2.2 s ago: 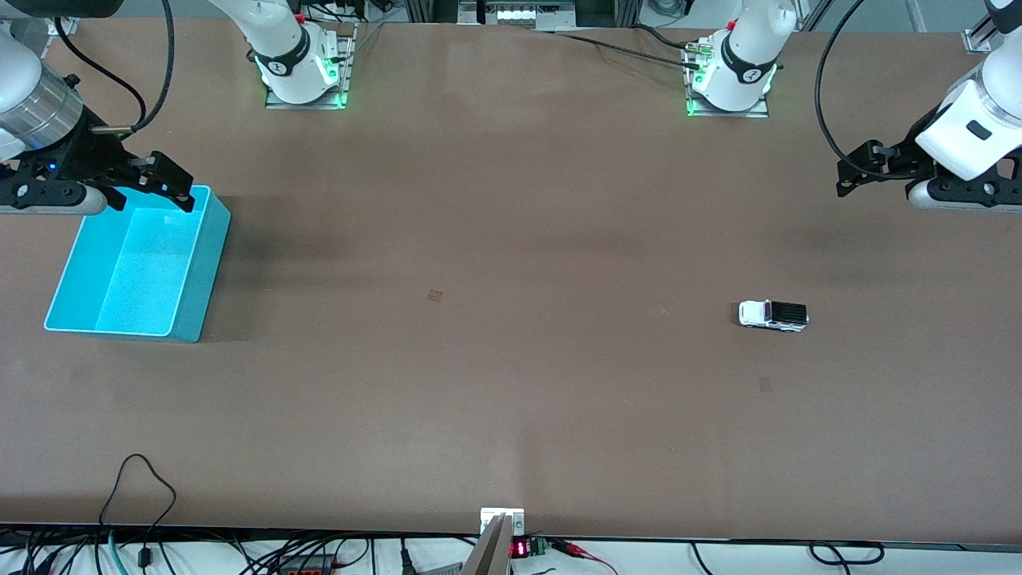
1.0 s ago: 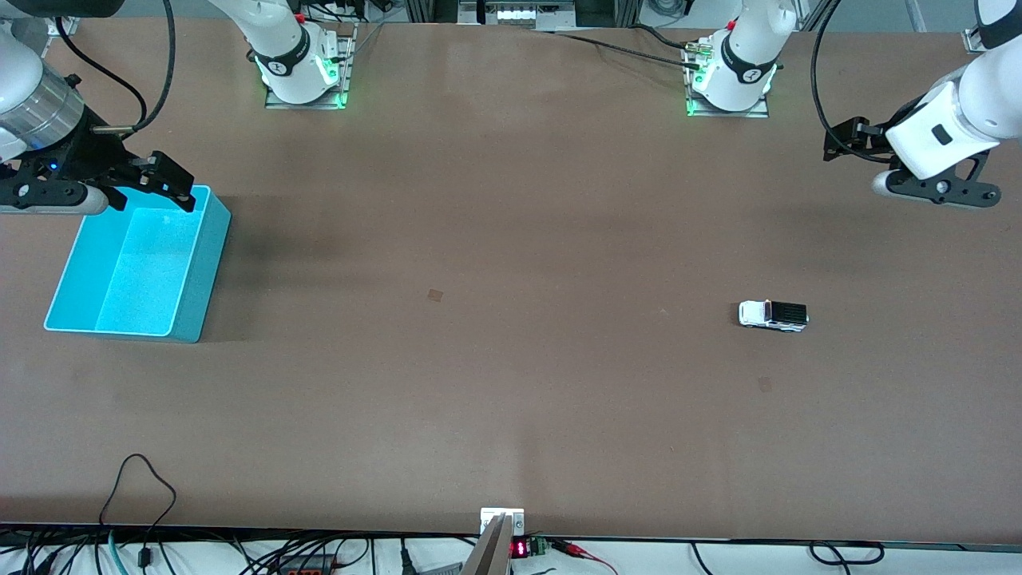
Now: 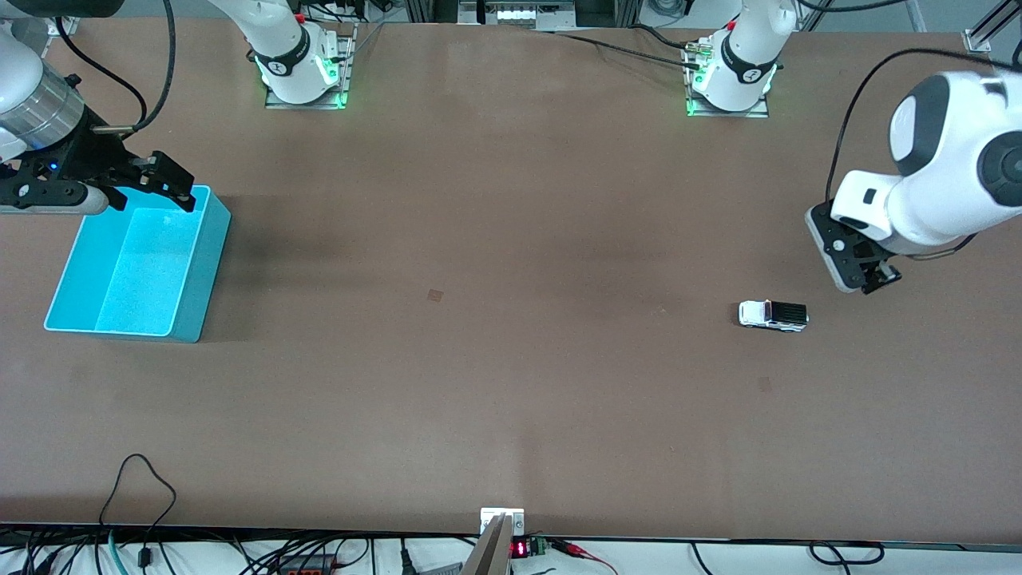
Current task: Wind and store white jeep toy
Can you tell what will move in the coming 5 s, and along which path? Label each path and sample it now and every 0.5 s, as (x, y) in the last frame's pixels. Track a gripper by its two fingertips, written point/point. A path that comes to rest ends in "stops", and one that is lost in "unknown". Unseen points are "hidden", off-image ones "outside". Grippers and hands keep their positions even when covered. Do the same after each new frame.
white toy jeep: (773, 316) (773, 316) (773, 316) (773, 316) (774, 315) (784, 315) (804, 314) (845, 313) (873, 311) (882, 310) (870, 309)
robot's left gripper: (822, 231)/(845, 278) (811, 284)/(817, 330) (793, 291)/(797, 332) (782, 295)/(784, 330) (782, 303)/(783, 324) (787, 303)/(789, 324) (813, 303)/(816, 323) (859, 302)/(862, 322) (883, 300)/(887, 321) (892, 300)/(897, 320) (892, 286)/(896, 324)

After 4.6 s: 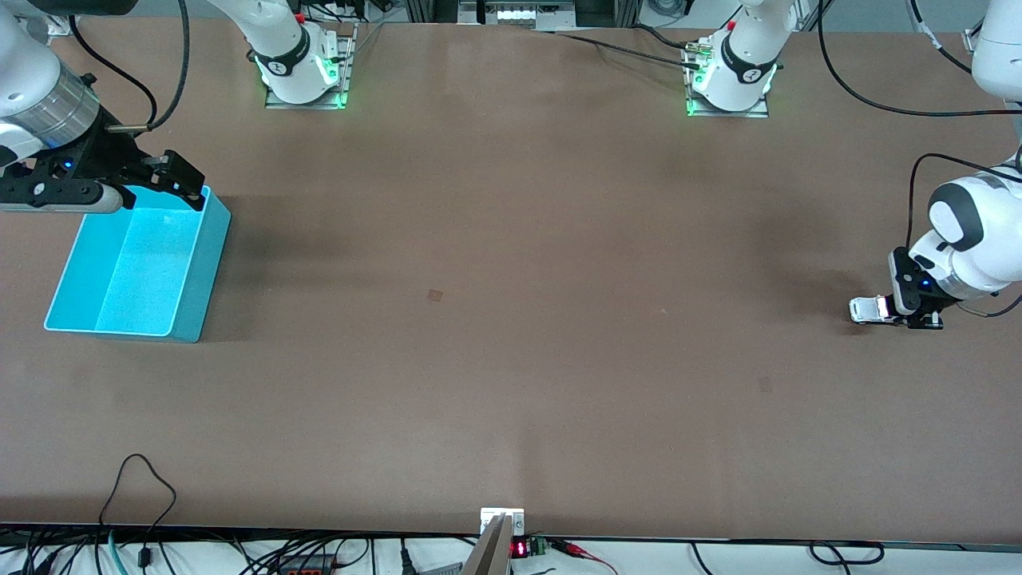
white toy jeep: (883, 310) (868, 309) (822, 310) (730, 313) (611, 317) (485, 322) (359, 326) (265, 328) (228, 329) stops
robot's left gripper: (893, 299)/(897, 320) (896, 286)/(900, 327) (895, 283)/(903, 330) (876, 268)/(900, 314) (847, 260)/(889, 300) (817, 237)/(873, 256) (841, 239)/(901, 240) (851, 226)/(915, 233) stops
robot's right gripper: (136, 204)/(198, 205) (128, 203)/(191, 206) (128, 203)/(191, 205) (129, 202)/(191, 205) (129, 202)/(191, 205) (129, 202)/(192, 204) (130, 201)/(192, 204) (135, 204)/(196, 207) (147, 210)/(207, 210) (166, 254)/(210, 218) (207, 319)/(216, 272)

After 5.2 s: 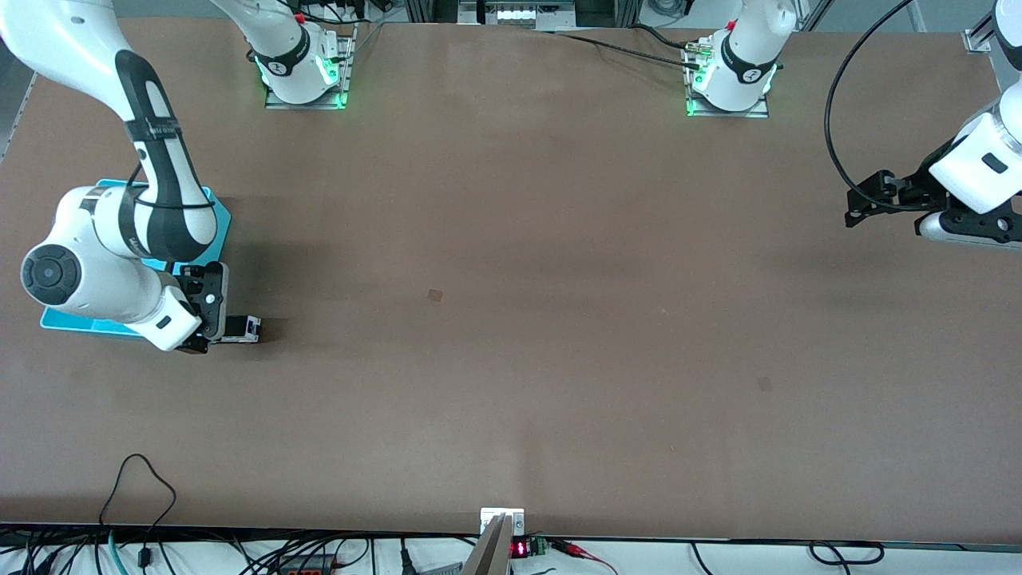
white toy jeep: (228, 329) (228, 329) (228, 329) (229, 327) (223, 333) (192, 331) (148, 295) (142, 266) (156, 249) (165, 249) (166, 248)
robot's left gripper: (850, 220)/(914, 228) (855, 202)/(920, 210) (882, 157)/(952, 166) (862, 168)/(928, 178) (861, 180)/(925, 188) (860, 183)/(924, 191) (865, 185)/(931, 190) (859, 197)/(927, 199) (870, 199)/(938, 202) (876, 202)/(945, 205) (876, 209)/(943, 212)
robot's right gripper: (216, 337)/(220, 292) (223, 340)/(228, 298) (224, 341)/(231, 300) (227, 336)/(230, 314) (226, 352)/(229, 330) (180, 345)/(193, 321) (128, 297)/(152, 283) (130, 263)/(154, 260) (147, 250)/(169, 249) (151, 248)/(176, 247) (125, 252)/(168, 250)

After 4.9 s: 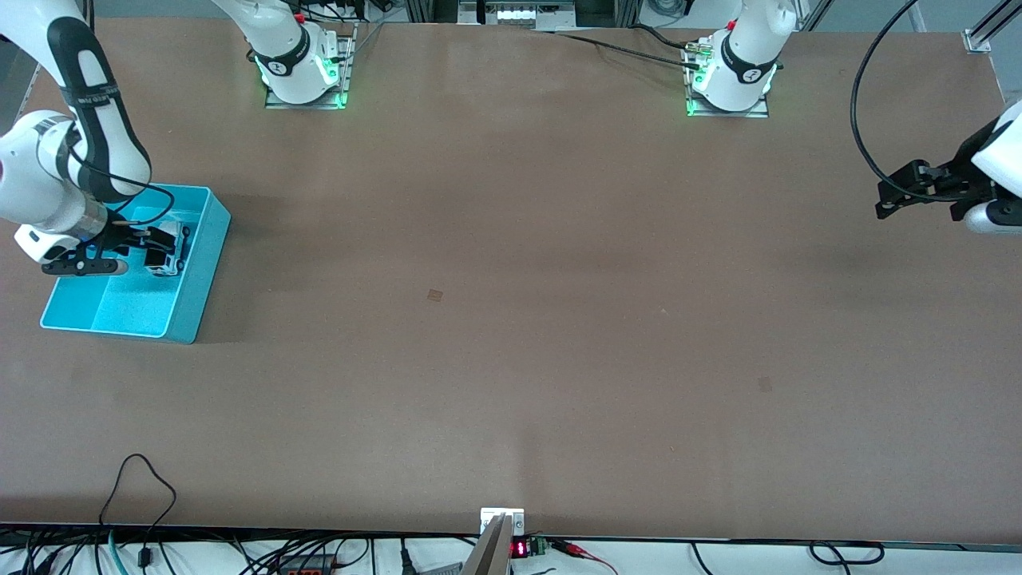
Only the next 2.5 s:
robot's left gripper: (880, 211)/(948, 214) (862, 198)/(929, 202) stops
robot's right gripper: (128, 252)/(170, 250) (106, 255)/(154, 247) (101, 259)/(154, 252) (106, 249)/(162, 245) (84, 217)/(145, 213) (78, 199)/(141, 198)

